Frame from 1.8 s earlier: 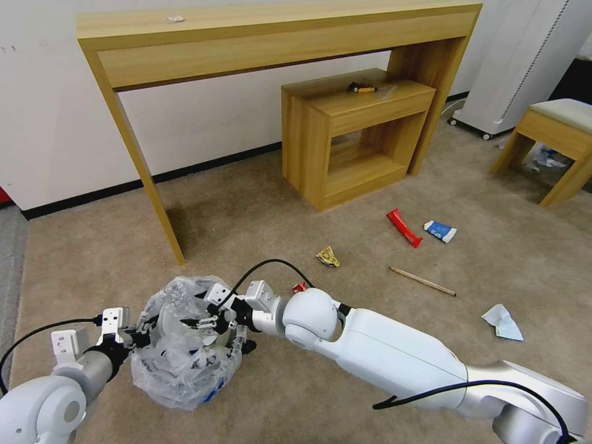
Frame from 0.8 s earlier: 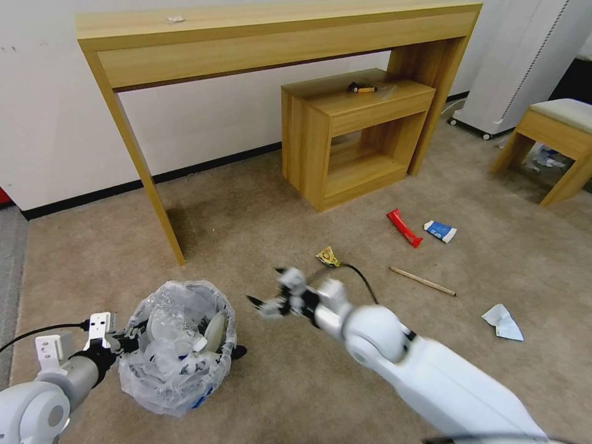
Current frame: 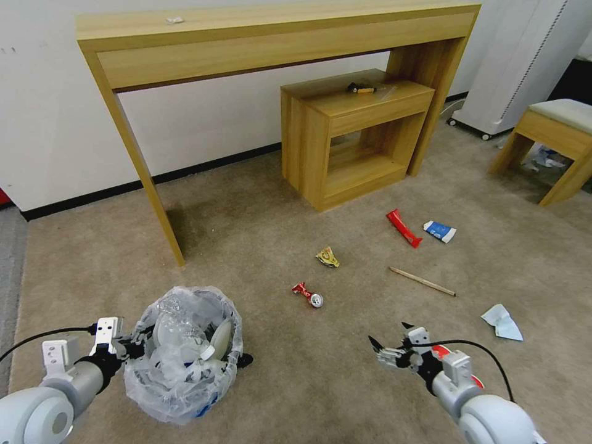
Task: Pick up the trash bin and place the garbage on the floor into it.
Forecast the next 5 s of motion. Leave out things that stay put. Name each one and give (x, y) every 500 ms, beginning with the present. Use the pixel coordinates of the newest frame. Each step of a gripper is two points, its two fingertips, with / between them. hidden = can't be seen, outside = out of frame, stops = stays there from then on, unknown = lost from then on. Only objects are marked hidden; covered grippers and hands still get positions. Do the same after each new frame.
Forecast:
crushed red paper cup: (454, 369) (452, 370) (450, 370) (449, 371) (445, 370) (441, 359) (412, 299) (283, 239) (185, 291) (180, 316) (182, 334)
robot's right gripper: (400, 323)/(367, 336) (430, 362)/(399, 378) (472, 371)/(440, 386) (462, 361)/(434, 375) (444, 366)/(429, 373) (434, 366)/(434, 366) (418, 289)/(418, 289) (286, 229)/(286, 229) (177, 291)/(177, 291) (165, 326)/(165, 326) (168, 338)/(168, 338)

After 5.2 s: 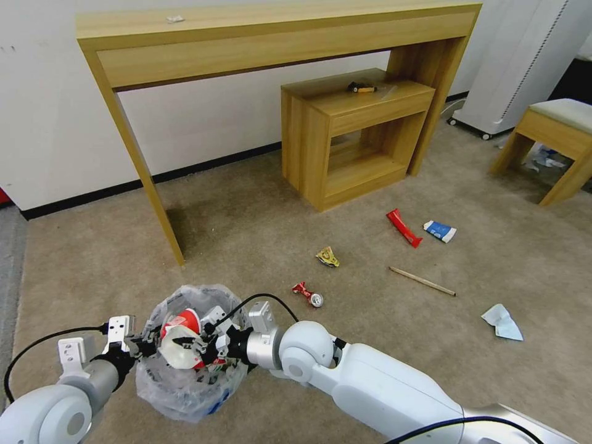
trash bin with plastic liner: (193, 352) (194, 352) (195, 352) (195, 354) (195, 358) stops
crushed red paper cup: (185, 339) (192, 333) (192, 338) (191, 341) (191, 346) stops
crushed red soda can: (308, 295) (308, 295) (308, 295) hidden (308, 295) (308, 301) (310, 325) (311, 334) stops
crumpled yellow wrapper: (327, 257) (327, 257) (327, 257) (327, 257) (327, 257) (327, 262) (331, 280) (331, 288) stops
pale blue tissue: (502, 323) (502, 323) (502, 323) (502, 323) (502, 323) (505, 329) (523, 358) (529, 368) stops
robot's right gripper: (177, 340)/(177, 340) (189, 325)/(184, 330) (196, 308)/(173, 328) (253, 273)/(222, 296) (378, 270)/(346, 281) (409, 276)/(375, 283) (397, 285)/(365, 293) (359, 310)/(336, 327) (325, 322)/(304, 341) (322, 330)/(306, 345) (314, 335)/(308, 340)

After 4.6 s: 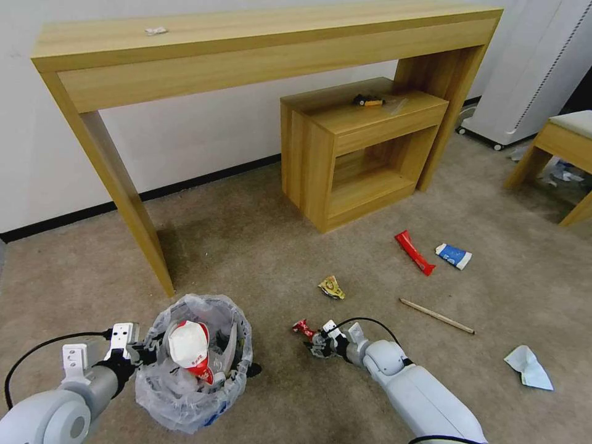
crushed red soda can: (310, 334) (310, 334) (310, 335) (313, 335) (315, 336) (315, 335) (313, 335) (303, 313) (254, 272) (196, 322) (206, 334)
robot's right gripper: (319, 332)/(306, 343) (314, 334)/(309, 338) (313, 333)/(313, 333) (317, 321)/(317, 321) (327, 323)/(317, 331) (323, 327)/(309, 338) (314, 335)/(311, 337) (308, 307)/(307, 309) (255, 262)/(254, 264) (193, 324)/(192, 327) (196, 318)/(191, 341)

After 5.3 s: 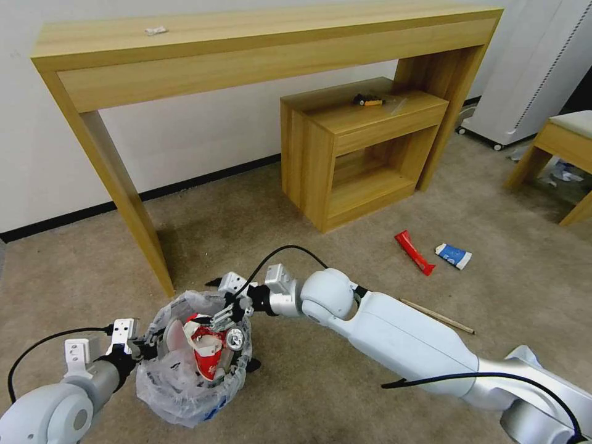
crushed red soda can: (218, 333) (219, 340) (218, 339) (218, 341) (219, 342) (221, 344) stops
crumpled yellow wrapper: hidden hidden (331, 288) (331, 288) (335, 314) (337, 330) (337, 329) (336, 326) (337, 317) (289, 289) (235, 268)
pale blue tissue: (529, 368) (529, 368) (529, 368) (529, 368) (550, 406) (562, 428) (561, 426) (561, 426) (561, 426) hidden hidden
robot's right gripper: (201, 306)/(192, 346) (222, 265)/(201, 302) (334, 258)/(306, 278) (387, 270)/(357, 283) (387, 278)/(357, 290) (375, 304)/(349, 318) (352, 322)/(329, 337) (348, 327)/(334, 336) (342, 327)/(341, 328) (338, 272)/(338, 272) (232, 287)/(232, 287)

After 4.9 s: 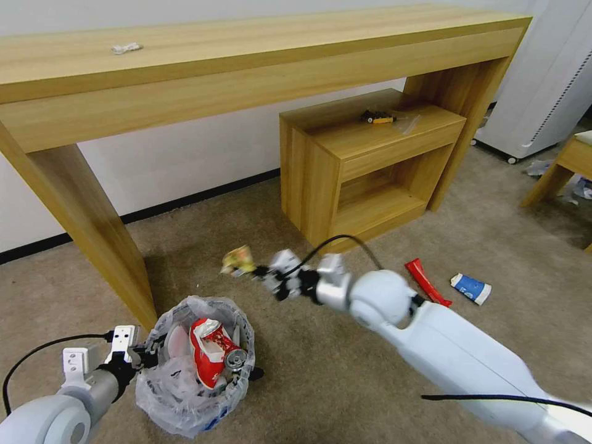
crushed red soda can: (224, 346) (224, 344) (224, 341) (224, 341) (224, 343) (223, 345) (223, 346) (225, 349) (227, 353) stops
crumpled yellow wrapper: (240, 262) (214, 295) (187, 327) (185, 345) (193, 350) (193, 352) (193, 353) (194, 355) (196, 359) stops
pale blue tissue: hidden hidden hidden hidden hidden (561, 426) (561, 426) hidden hidden hidden (442, 372)
robot's right gripper: (246, 274)/(246, 274) (189, 343)/(189, 343) (188, 344)/(182, 360) (198, 331)/(180, 372) (230, 287)/(204, 324) (301, 265)/(272, 289) (359, 261)/(328, 276) (403, 280)/(369, 291) (421, 289)/(385, 300) (434, 310)/(397, 321) (446, 344)/(409, 352)

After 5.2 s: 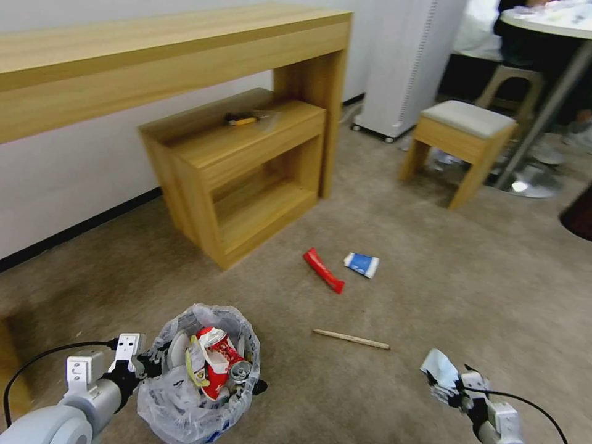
pale blue tissue: (442, 372) (435, 367) (430, 363) (429, 363) (428, 362) (424, 322) (380, 253) (238, 282) (191, 346) (189, 353) (188, 360)
robot's right gripper: (460, 363)/(422, 369) (501, 382)/(460, 382) (459, 333)/(425, 338) (437, 353)/(406, 353) (432, 361)/(420, 361) (430, 337)/(430, 337) (376, 237)/(376, 237) (220, 290)/(220, 291) (190, 348)/(190, 349) (182, 334)/(171, 360) (212, 299)/(190, 341)

